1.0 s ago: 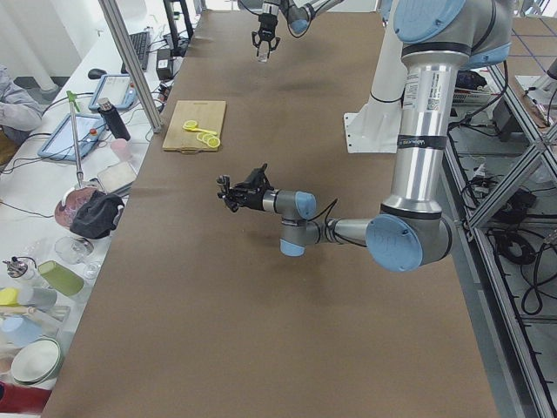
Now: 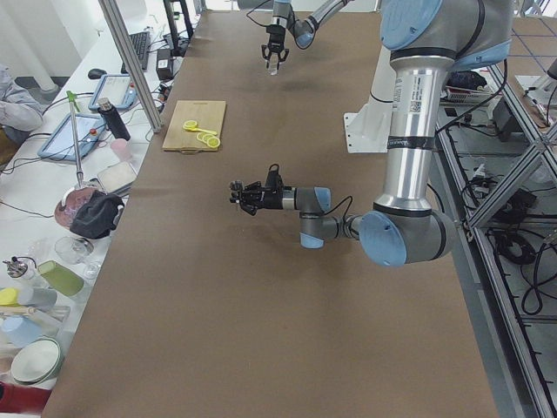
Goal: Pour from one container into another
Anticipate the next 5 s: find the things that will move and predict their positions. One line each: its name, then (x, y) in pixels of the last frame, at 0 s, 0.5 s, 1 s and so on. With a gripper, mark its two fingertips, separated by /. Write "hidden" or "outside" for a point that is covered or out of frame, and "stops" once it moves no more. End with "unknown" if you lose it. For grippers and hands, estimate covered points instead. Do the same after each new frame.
small clear glass: (273, 68) (280, 74) (286, 79) (292, 85) stops
steel jigger: (237, 194) (245, 196) (253, 197) (262, 198) (267, 205) (272, 211) stops
robot's left gripper: (231, 200)/(232, 195) (231, 202)/(232, 198) (238, 204)/(238, 200) (254, 205)/(254, 201) (261, 210)/(261, 206) (264, 215)/(264, 211) (266, 218)/(265, 209) (270, 222)/(269, 202) (271, 218)/(270, 198) (272, 204)/(271, 183) (265, 196)/(265, 178)
robot's right gripper: (278, 72)/(269, 70) (290, 85)/(281, 84) (296, 88)/(287, 87) (298, 89)/(289, 89) (299, 90)/(290, 89) (299, 89)/(288, 88) (299, 86)/(282, 85) (299, 84)/(283, 83) (298, 76)/(282, 75) (281, 60)/(266, 57) (268, 51)/(256, 46)

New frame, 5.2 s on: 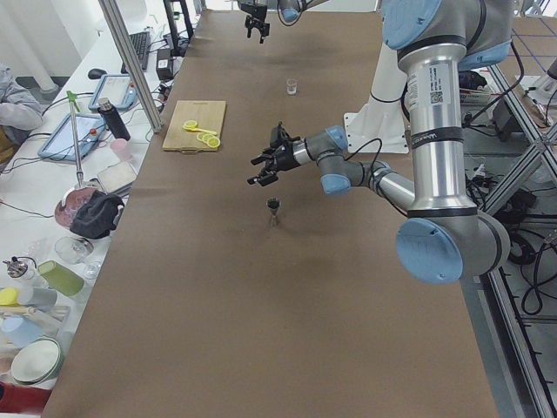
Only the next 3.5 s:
robot's left gripper: (250, 183)/(253, 166) (217, 176)/(225, 157) (204, 217)/(206, 193) (220, 264)/(212, 238) (235, 287)/(235, 258) (237, 280)/(245, 251) (240, 275)/(247, 246) (241, 277)/(248, 248)
robot's right gripper: (263, 46)/(251, 41) (259, 38)/(250, 32) (262, 24)/(258, 17) (273, 16)/(272, 9) (278, 14)/(278, 8) (277, 12)/(277, 3) stops

